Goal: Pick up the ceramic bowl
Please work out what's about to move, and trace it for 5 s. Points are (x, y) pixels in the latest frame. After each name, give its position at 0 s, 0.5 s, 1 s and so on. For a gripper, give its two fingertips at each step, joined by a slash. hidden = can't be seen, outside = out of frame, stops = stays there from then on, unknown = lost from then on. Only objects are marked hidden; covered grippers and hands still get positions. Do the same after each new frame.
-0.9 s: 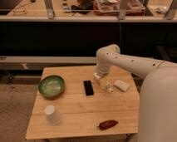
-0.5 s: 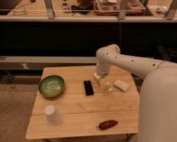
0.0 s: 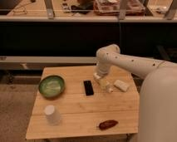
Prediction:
robot's right gripper: (101, 87)/(95, 72) (101, 87)/(95, 72) (101, 87)/(94, 72) (94, 79)/(87, 63) (85, 74)/(76, 59) (82, 75)/(71, 62) (75, 77)/(62, 67) (75, 75)/(60, 68) (73, 75)/(57, 69) (67, 82)/(57, 79) (69, 84)/(59, 81)

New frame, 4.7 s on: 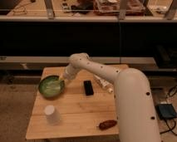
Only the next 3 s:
green ceramic bowl: (52, 87) (52, 87) (52, 87) (52, 87) (52, 87) (51, 87) (50, 81)
robot's right gripper: (67, 84)/(57, 81) (69, 84)/(59, 81) (68, 86)/(58, 83) (66, 88)/(56, 86) (66, 90)/(56, 88) (64, 90)/(59, 89) (60, 84)/(59, 84)

